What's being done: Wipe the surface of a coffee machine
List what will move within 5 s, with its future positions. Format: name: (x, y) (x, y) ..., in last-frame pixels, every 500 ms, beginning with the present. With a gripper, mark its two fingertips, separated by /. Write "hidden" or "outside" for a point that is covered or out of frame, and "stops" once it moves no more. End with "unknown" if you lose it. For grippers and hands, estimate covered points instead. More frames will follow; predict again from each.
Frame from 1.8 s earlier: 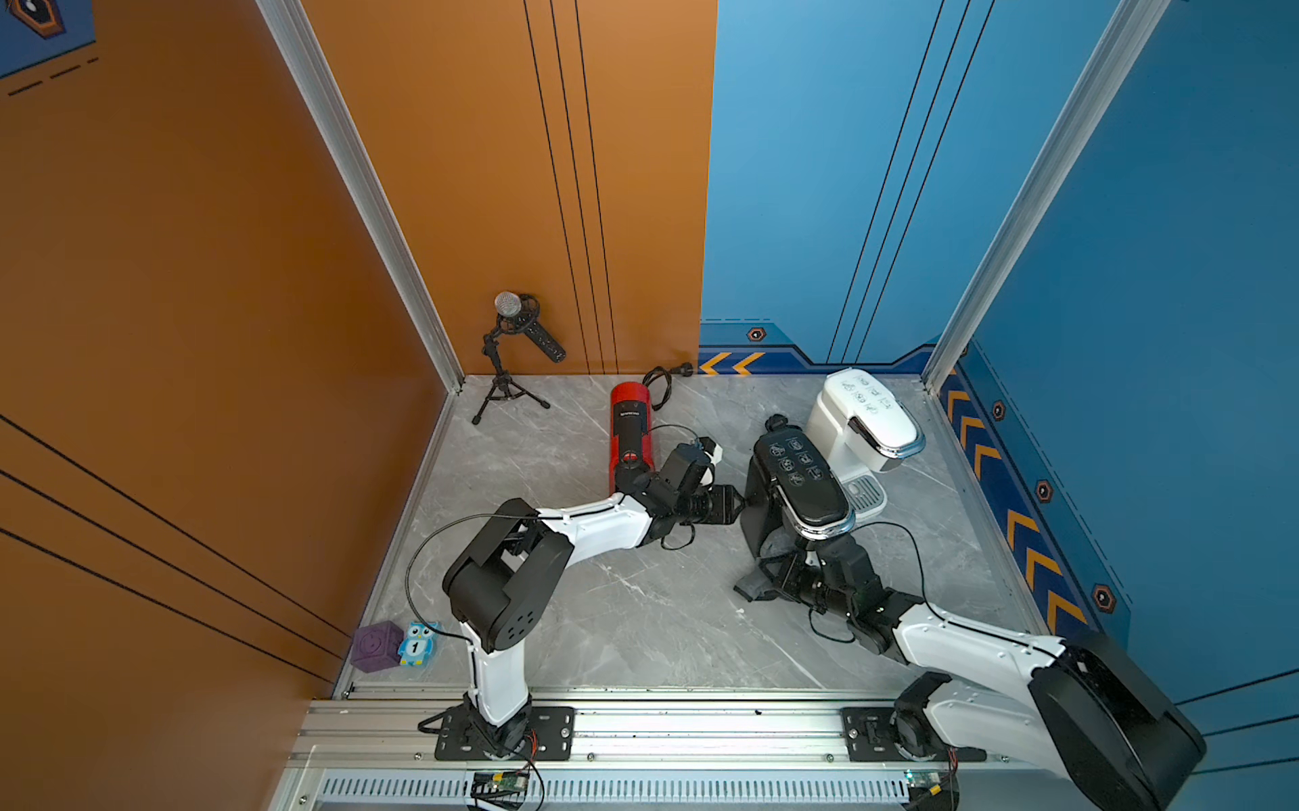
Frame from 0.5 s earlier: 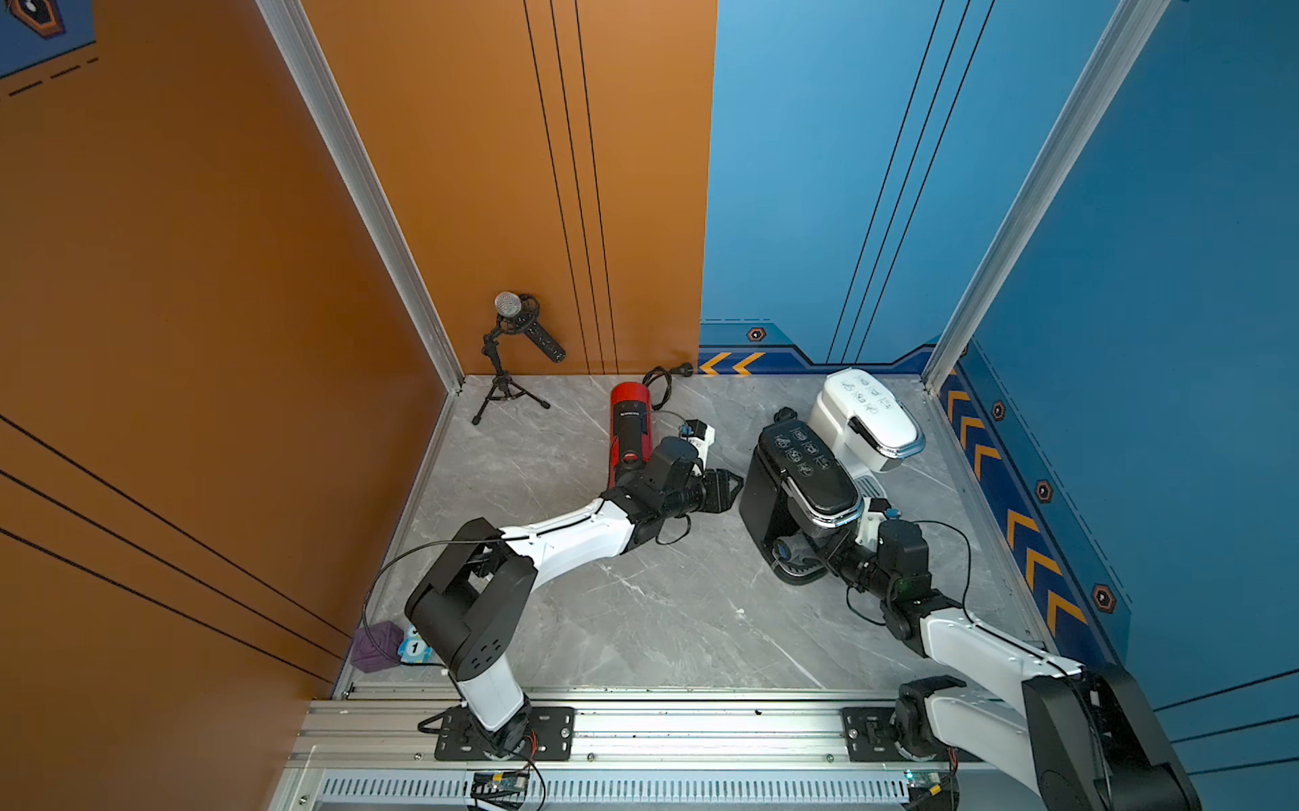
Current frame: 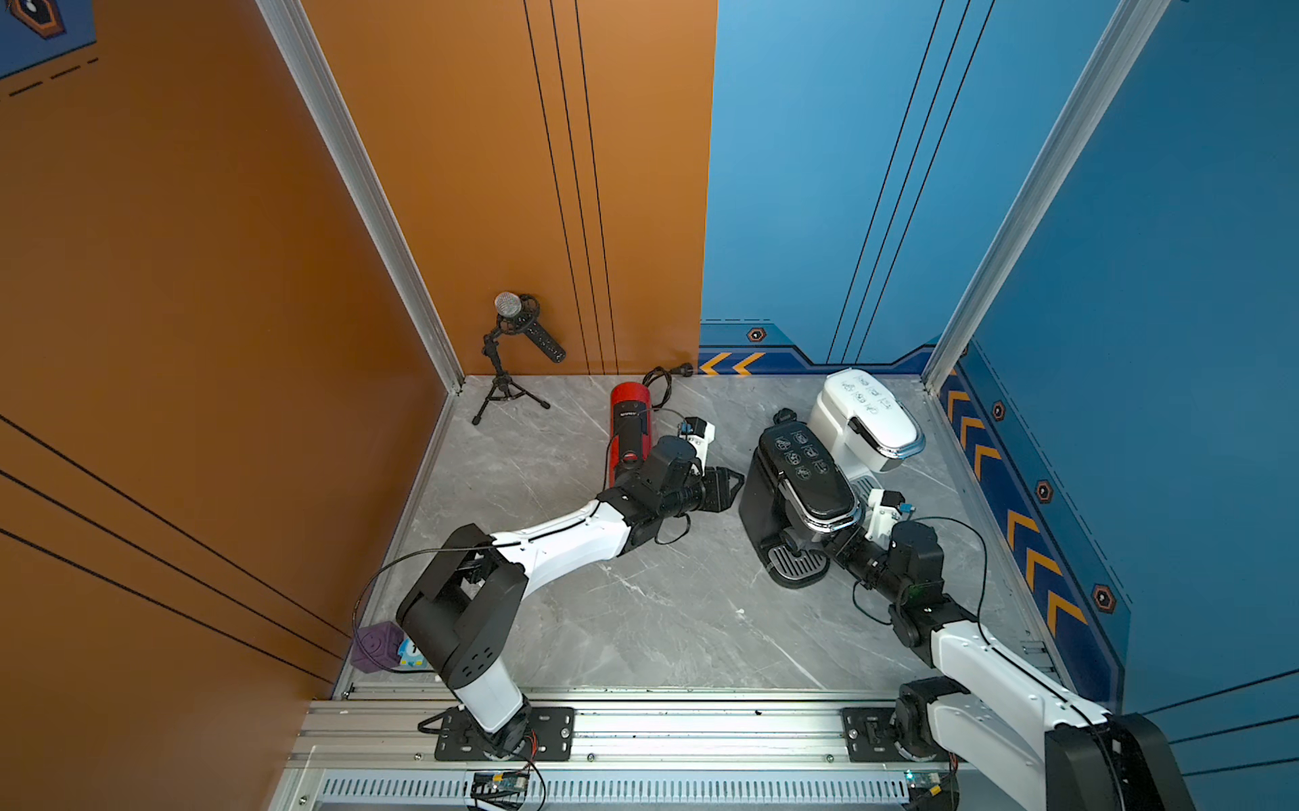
grey cloth: (836, 543) (822, 549) (861, 537) (866, 471) (708, 434) (615, 403) (637, 381) (648, 390) (645, 434) (637, 473) (635, 481)
red coffee machine: (633, 448) (633, 448) (633, 448) (633, 448) (633, 448) (633, 448) (633, 448) (633, 448) (623, 446) (611, 442) (607, 440)
robot's left gripper: (724, 478)/(744, 480) (725, 480)/(745, 481) (721, 476)/(741, 478) (678, 420)/(701, 424) (584, 422)/(607, 417) (583, 460)/(605, 453) (598, 505)/(619, 498) (606, 503)/(626, 497) (593, 498)/(607, 493) (577, 492)/(591, 485) (567, 489)/(581, 482)
robot's right gripper: (814, 520)/(816, 523) (808, 538)/(812, 541) (858, 541)/(863, 544) (874, 486)/(880, 487) (712, 449)/(718, 446) (621, 420)/(626, 418) (643, 393)/(647, 392) (651, 401)/(655, 400) (645, 427)/(650, 426) (640, 469)/(644, 468) (630, 479)/(635, 479)

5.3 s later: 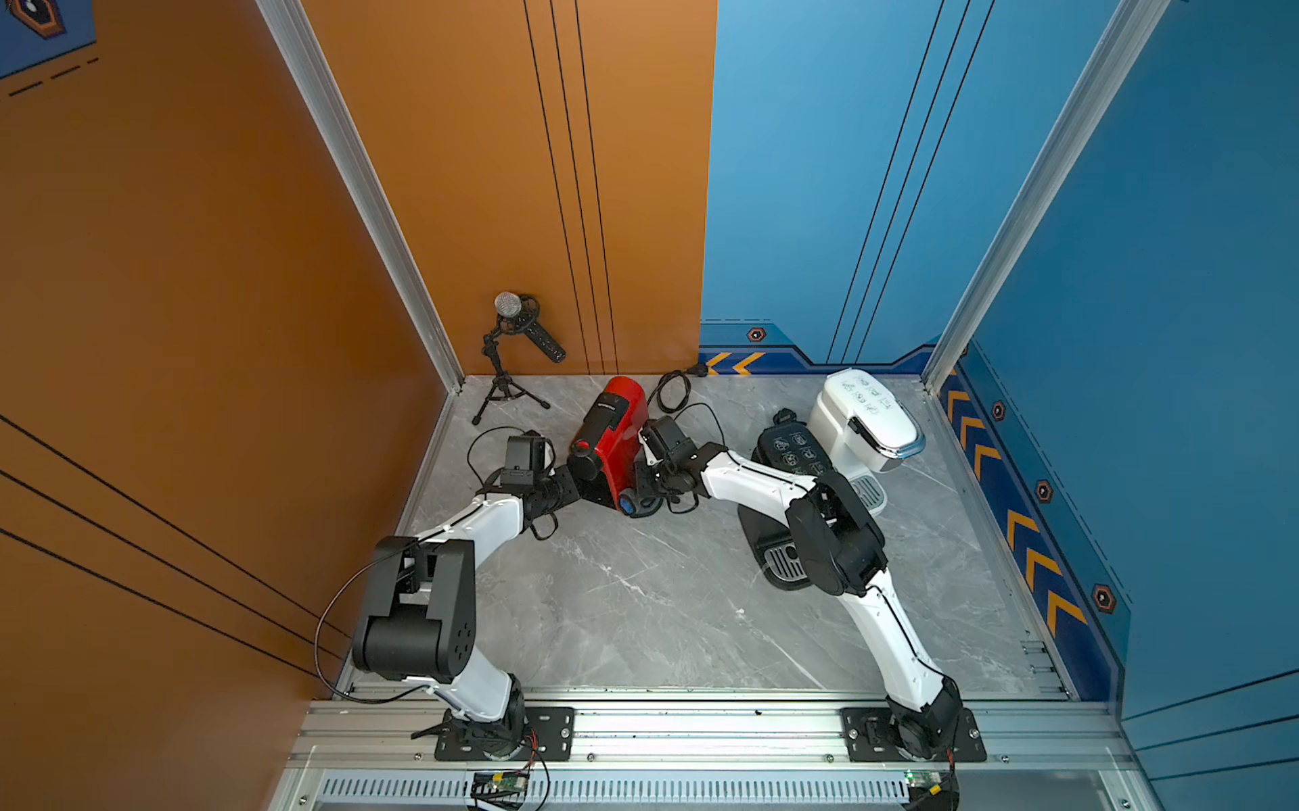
grey cloth: (641, 489) (649, 456) (650, 441) (632, 441) (627, 435) (633, 435) (641, 464) (648, 480) (659, 401) (665, 397) (670, 384)
red coffee machine: (607, 440) (608, 441) (610, 442) (613, 442) (615, 442) (615, 442) (615, 440) (618, 440) (629, 442) (636, 444) (640, 445)
robot's left gripper: (567, 489)/(581, 482) (567, 489)/(582, 482) (571, 490)/(585, 483) (579, 490)/(594, 484) (581, 490)/(596, 484) (581, 490)/(596, 484) (582, 490)/(596, 484) (585, 489)/(600, 484) (603, 495)/(618, 490) (614, 497)/(630, 493) (623, 499)/(643, 494)
robot's right gripper: (634, 484)/(638, 483) (635, 413)/(639, 413) (644, 444)/(648, 445) (619, 426)/(623, 427) (616, 439)/(620, 439) (624, 442)/(627, 442) (633, 464)/(637, 465) (642, 491)/(646, 492) (652, 408)/(655, 409) stops

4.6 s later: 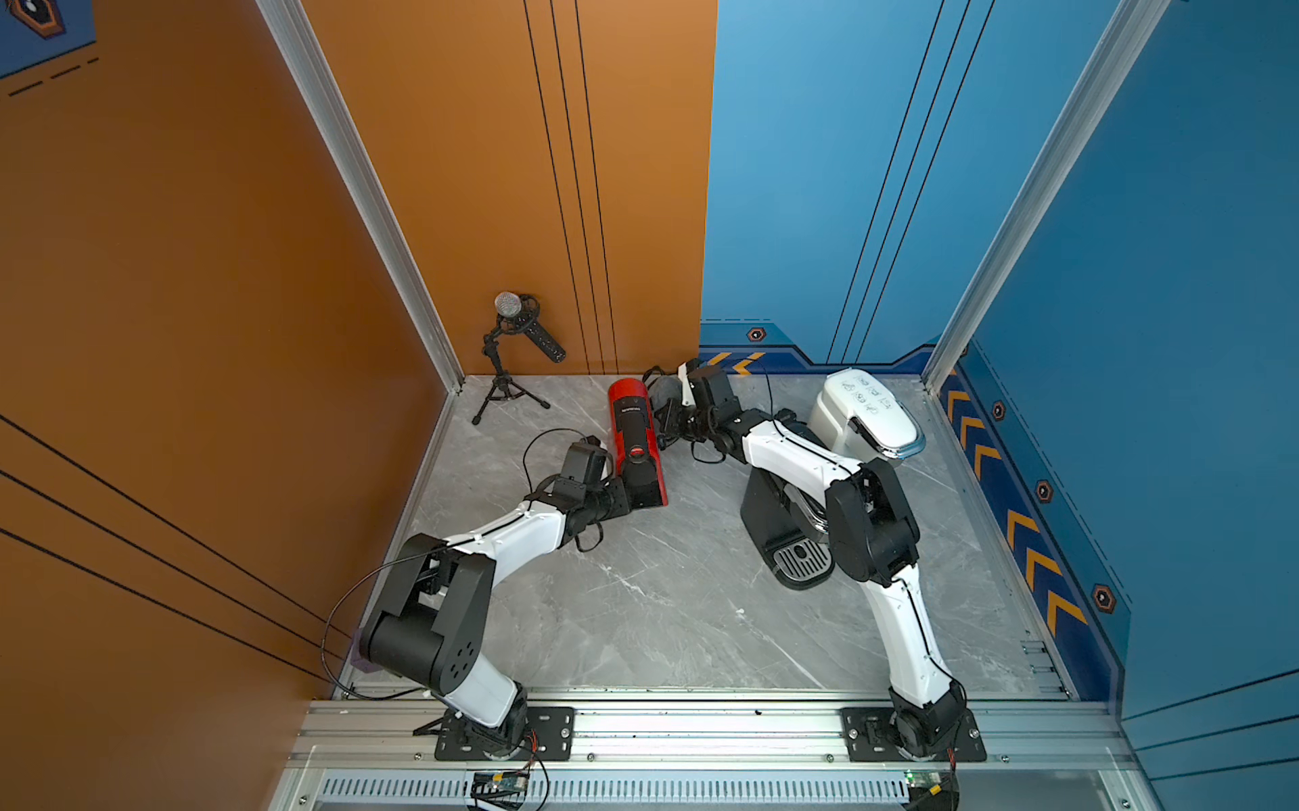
grey cloth: (666, 401) (671, 379) (674, 411) (677, 437) (681, 444) (647, 407) (619, 372) (613, 381) (599, 418) stops
robot's left gripper: (618, 499)/(634, 495) (617, 493)/(639, 487) (620, 462)/(644, 455) (664, 427)/(682, 418) (689, 427)/(702, 417) (666, 393)/(667, 392) (584, 338)/(585, 337) (627, 363)/(628, 362) (613, 404)/(614, 403) (612, 396)/(613, 395) (615, 388)/(617, 387)
robot's right gripper: (655, 414)/(659, 415) (663, 394)/(667, 395) (666, 418)/(669, 417) (679, 440)/(682, 437) (678, 448)/(681, 445) (677, 432)/(694, 419) (686, 437)/(706, 427) (688, 445)/(709, 435) stops

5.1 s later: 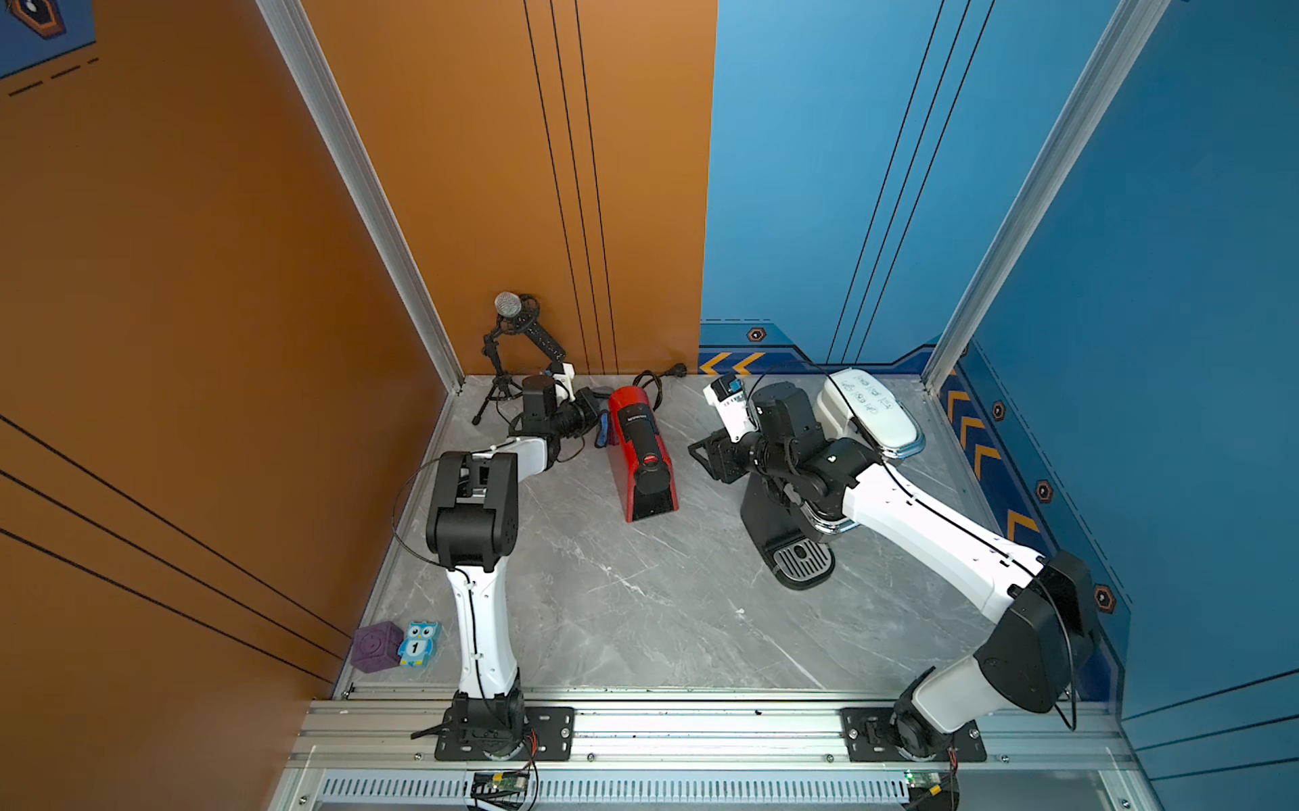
grey cloth: (599, 414) (599, 418) (599, 414) (601, 436) (602, 449) (603, 462) (609, 496) (615, 530) (615, 517) (609, 486) (615, 491)
robot's left gripper: (615, 400)/(616, 399) (614, 398)/(615, 396) (615, 402)/(616, 401) (616, 412)/(617, 411) (616, 395)/(617, 394) (604, 442)/(605, 441) (619, 443)/(621, 443) (621, 503)/(623, 502) (617, 490)/(619, 489) (618, 452)/(620, 451) (613, 457)/(616, 456)

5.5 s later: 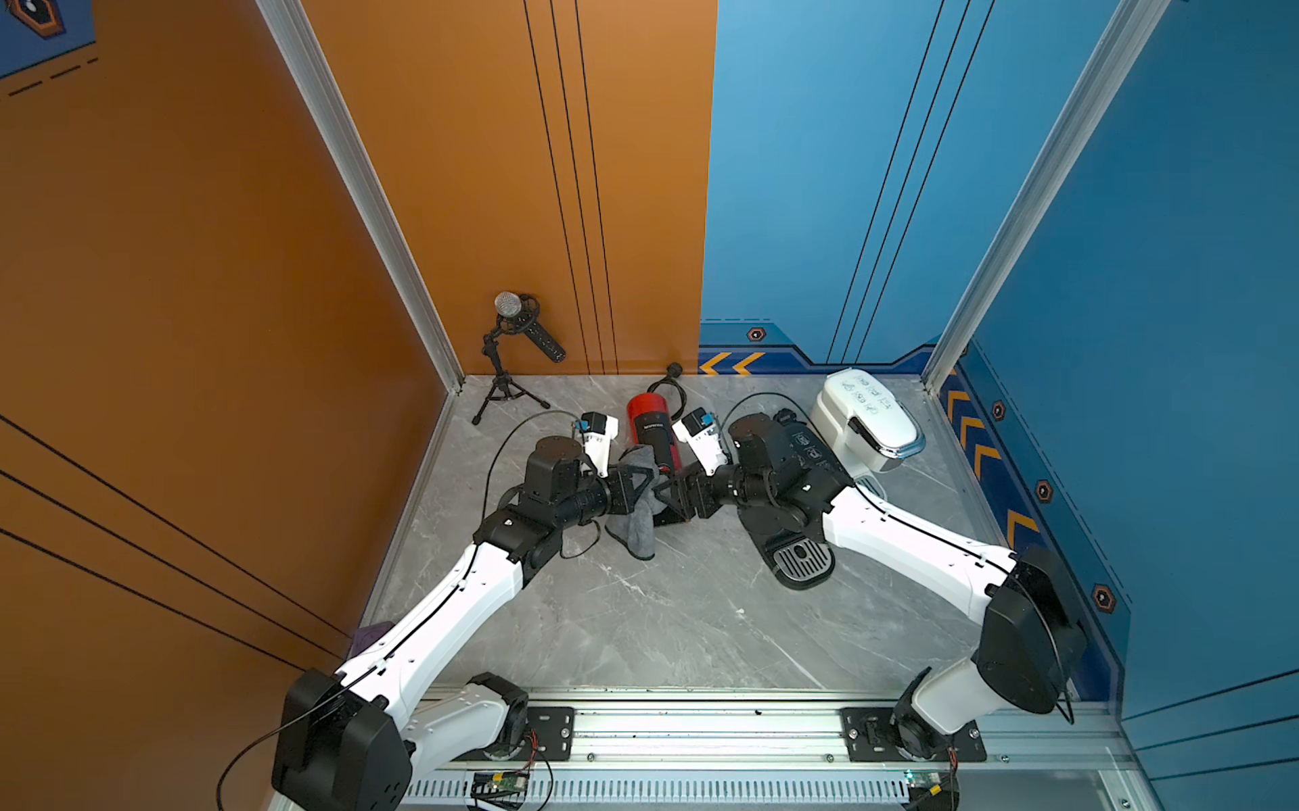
grey cloth: (635, 507) (649, 511) (647, 505) (656, 513) (664, 522) (666, 553) (663, 558) (662, 524) (662, 508) (662, 500) (662, 496)
robot's left gripper: (651, 475)/(653, 475) (666, 473)/(668, 472) (668, 471)/(669, 471) (671, 475)/(673, 475) (670, 479)/(678, 478) (618, 467)/(632, 460) (619, 474)/(633, 468) (619, 481)/(633, 474) stops
robot's right gripper: (653, 492)/(675, 476) (637, 511)/(659, 492) (642, 503)/(647, 499) (646, 507)/(651, 504) (655, 513)/(660, 509) (661, 556)/(666, 552) (657, 556)/(663, 554) (665, 515)/(670, 514) (659, 491)/(664, 491) (653, 479)/(658, 480) (656, 476)/(661, 477)

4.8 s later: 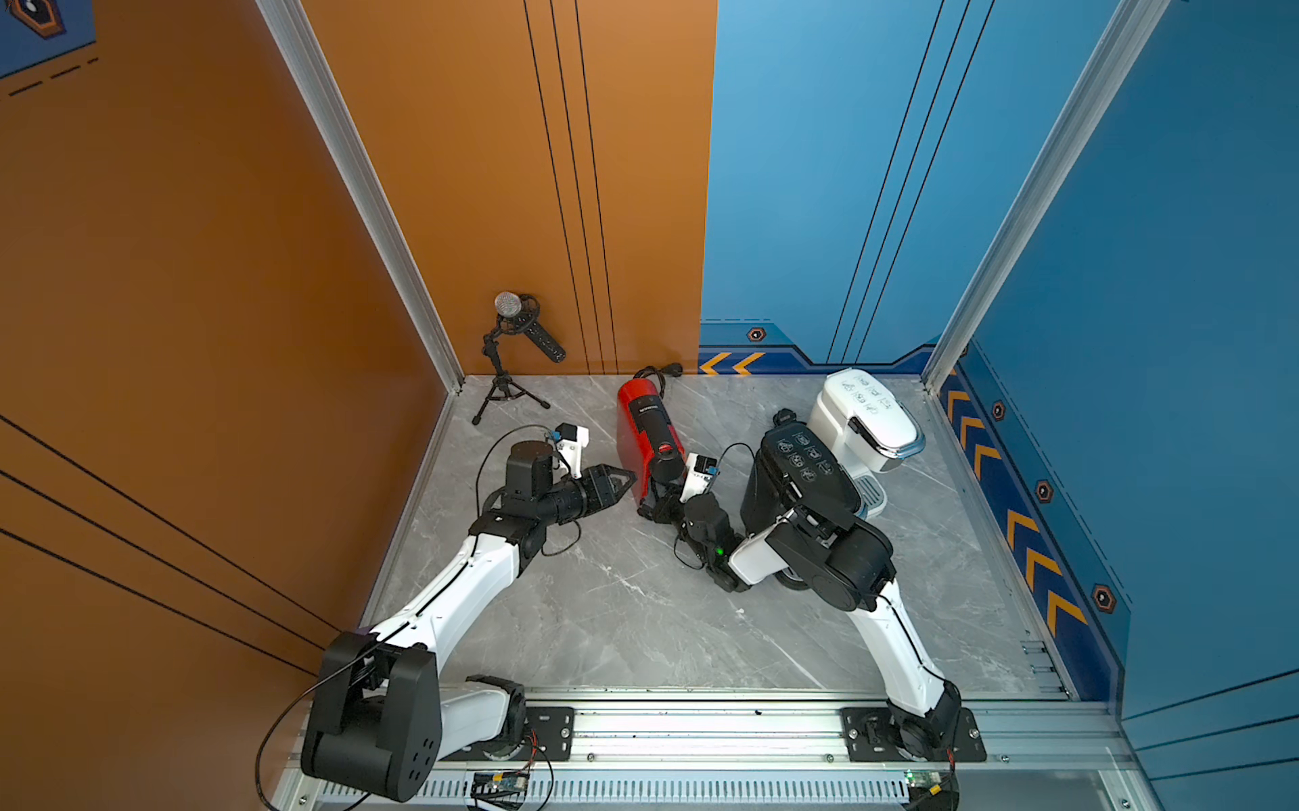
grey cloth: (662, 497) (662, 494) (662, 493) (662, 493) (662, 493) (663, 494) (662, 491) (673, 505) (684, 521) (680, 551) (688, 558)
robot's left gripper: (623, 483)/(636, 477) (624, 489)/(637, 483) (624, 489)/(637, 483) (624, 490)/(637, 484) (624, 492)/(637, 485) (625, 494)/(637, 487) (625, 494)/(637, 488) (625, 494)/(637, 488) (623, 495)/(636, 489) (609, 499)/(625, 493) (583, 504)/(604, 498)
robot's right gripper: (655, 477)/(660, 478) (654, 473)/(659, 474) (652, 471)/(657, 472) (651, 472)/(656, 473) (654, 474)/(658, 475) (657, 475)/(662, 476) (654, 470)/(658, 471) (672, 489)/(678, 491) (692, 504)/(697, 505) (666, 544)/(695, 541) (695, 528)/(740, 514)

